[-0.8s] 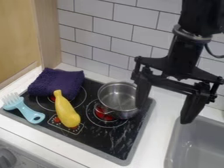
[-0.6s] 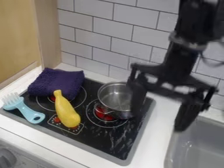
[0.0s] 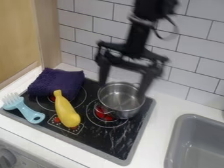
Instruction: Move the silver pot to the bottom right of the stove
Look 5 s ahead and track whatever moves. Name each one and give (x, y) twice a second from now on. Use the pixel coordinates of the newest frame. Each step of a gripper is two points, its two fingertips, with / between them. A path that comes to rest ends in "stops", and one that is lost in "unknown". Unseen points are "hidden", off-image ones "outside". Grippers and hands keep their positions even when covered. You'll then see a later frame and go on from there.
silver pot: (121, 100) (121, 100) (121, 100) (121, 100) (121, 100) (122, 100) (124, 93) (130, 88) (134, 116) (128, 130) (124, 139)
black robot gripper: (101, 86)/(140, 98) (88, 74)/(121, 80) (85, 82)/(115, 87) (81, 89)/(110, 94) (79, 94)/(106, 99) (92, 95)/(105, 97) (100, 90)/(105, 91) (103, 87)/(109, 87) (104, 113)/(112, 113) (98, 127)/(106, 127) (91, 136)/(100, 137)

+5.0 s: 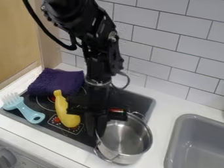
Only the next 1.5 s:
silver pot: (124, 139) (120, 140) (117, 140) (117, 140)
black robot gripper: (91, 136)/(100, 137) (82, 135)/(102, 139) (76, 125)/(105, 130) (75, 101)/(109, 106)

